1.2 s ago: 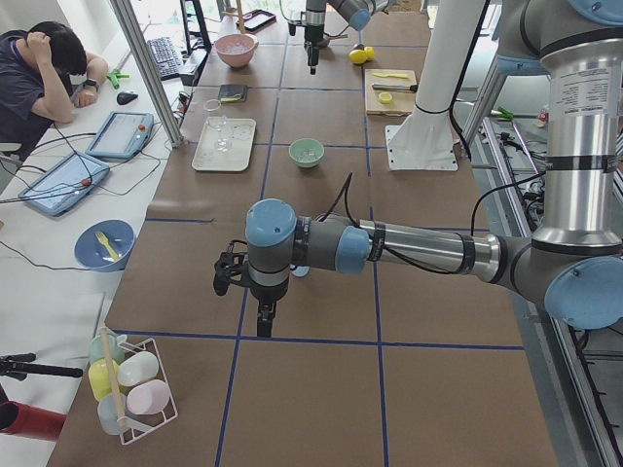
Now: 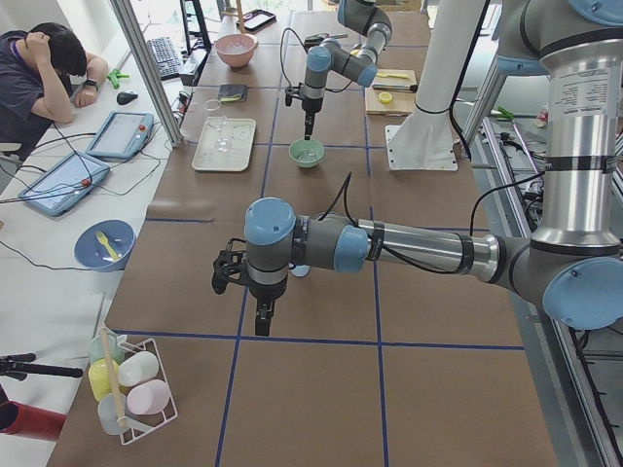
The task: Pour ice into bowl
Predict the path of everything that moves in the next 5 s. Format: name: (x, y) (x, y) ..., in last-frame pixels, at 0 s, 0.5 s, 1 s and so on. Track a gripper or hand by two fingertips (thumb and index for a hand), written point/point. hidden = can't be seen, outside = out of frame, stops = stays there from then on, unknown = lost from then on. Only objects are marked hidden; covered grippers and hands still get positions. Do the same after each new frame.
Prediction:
green bowl: (306, 153) (306, 153) (306, 153) (307, 153) (307, 151) (304, 124) (301, 95) (307, 80) (313, 65) (315, 57) (314, 59)
hand on the left: (48, 40)/(47, 36) (50, 40)/(49, 36) (51, 40)/(51, 36) (52, 40)/(52, 36) (44, 42)/(42, 38) (47, 45)/(45, 42) (51, 49)/(49, 46) (44, 51)/(45, 43) (37, 53)/(41, 41) stops
robot's right gripper: (307, 141)/(308, 131) (308, 145)/(309, 135) (308, 144)/(308, 141) (308, 143)/(308, 143) (307, 140)/(307, 139) (303, 110)/(303, 109) (301, 84)/(301, 84) (306, 67)/(306, 67) (315, 58)/(315, 58) stops

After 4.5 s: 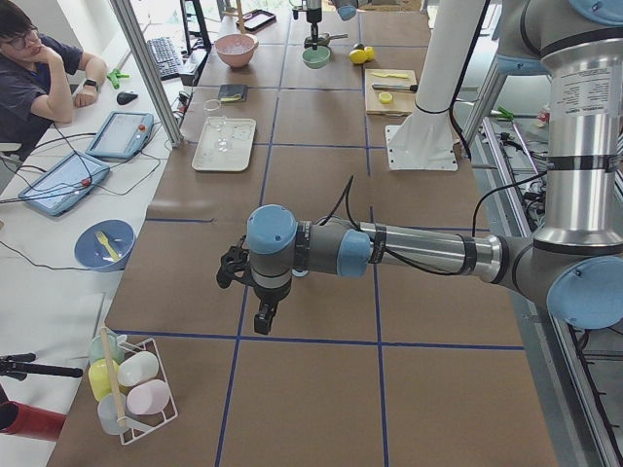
robot's left gripper: (266, 328)/(279, 295) (266, 328)/(279, 294) (266, 328)/(279, 294) (266, 328)/(278, 294) (266, 328)/(278, 295) (265, 327)/(278, 293) (262, 325)/(275, 292) (266, 330)/(278, 296) (274, 337)/(285, 303) stops
robot's right gripper: (315, 53)/(315, 53) (313, 56)/(313, 56) (313, 57)/(312, 57) (312, 57)/(312, 57) (312, 58)/(311, 56) (308, 49)/(308, 43) (308, 28)/(306, 20) (313, 12)/(312, 3) (319, 10)/(318, 1) stops

